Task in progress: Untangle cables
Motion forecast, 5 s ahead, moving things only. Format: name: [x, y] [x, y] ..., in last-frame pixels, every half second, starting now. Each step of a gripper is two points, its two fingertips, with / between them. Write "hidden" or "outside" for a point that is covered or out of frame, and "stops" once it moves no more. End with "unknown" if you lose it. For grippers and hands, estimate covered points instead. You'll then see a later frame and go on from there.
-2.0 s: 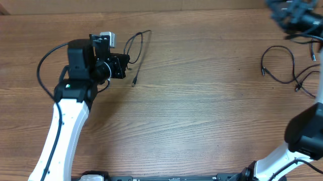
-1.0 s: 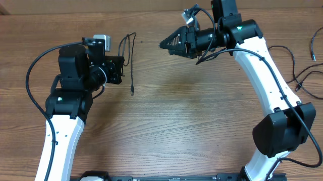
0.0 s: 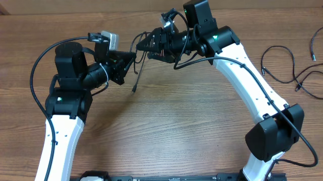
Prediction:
thin black USB cable: [140, 56] [143, 61] [145, 63] [144, 65] [141, 70] [142, 71] [147, 72] [152, 75] [157, 73] [173, 59] [209, 44]
robot's left gripper: [134, 55]/[134, 55] [142, 58]/[142, 58] [143, 58]/[143, 58] [125, 65]/[125, 65] [112, 75]/[112, 75] [117, 69]/[117, 69] [133, 66]/[133, 66] [149, 72]/[149, 72] [145, 69]/[152, 77] [139, 68]/[158, 85] [139, 68]/[158, 85]
robot's right gripper: [139, 48]/[148, 55] [143, 48]/[146, 50] [144, 49]/[144, 49] [147, 49]/[147, 49] [173, 32]/[173, 32] [177, 27]/[182, 41] [169, 37]/[177, 50] [141, 50]/[152, 61] [144, 56]/[144, 56] [172, 25]/[172, 25] [239, 6]/[239, 6]

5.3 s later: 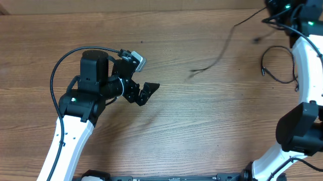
thin black USB cable: [234, 34] [261, 47] [283, 57] [285, 57] [287, 57] stops
robot's right gripper: outside [308, 5]/[308, 5] outside outside outside [306, 53]/[310, 76] [241, 45]/[255, 62] [197, 50]/[215, 60] [190, 52]/[209, 61] stops

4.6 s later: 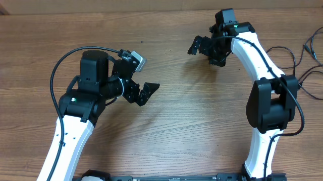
robot's left gripper: [139, 69]/[158, 85] [139, 69]/[158, 85] [139, 69]/[158, 85] [139, 69]/[158, 85] [139, 69]/[158, 85] [139, 69]/[158, 85] [139, 69]/[158, 85] [137, 68]/[157, 86] [130, 70]/[152, 90] [125, 73]/[149, 95] [111, 82]/[139, 98]

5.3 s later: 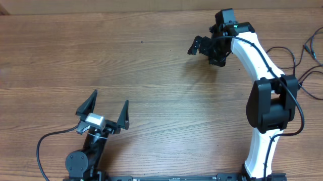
robot's left gripper: [98, 91]/[127, 100] [91, 101]/[118, 103] [86, 107]/[113, 105] stops
robot's right gripper: [190, 52]/[209, 61] [190, 52]/[209, 61] [190, 52]/[209, 61] [190, 52]/[209, 61] [190, 52]/[209, 61] [190, 52]/[209, 61] [190, 52]/[209, 61] [192, 52]/[211, 61] [197, 53]/[217, 60] [204, 50]/[226, 57] [217, 26]/[242, 35]

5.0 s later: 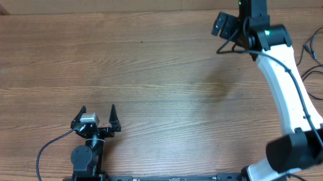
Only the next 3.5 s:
robot's right gripper: [217, 26]/[242, 35] [222, 47]/[245, 55] [228, 79]/[249, 84] [230, 98]/[251, 105] [240, 98]/[262, 105] [248, 96]/[269, 104] stops

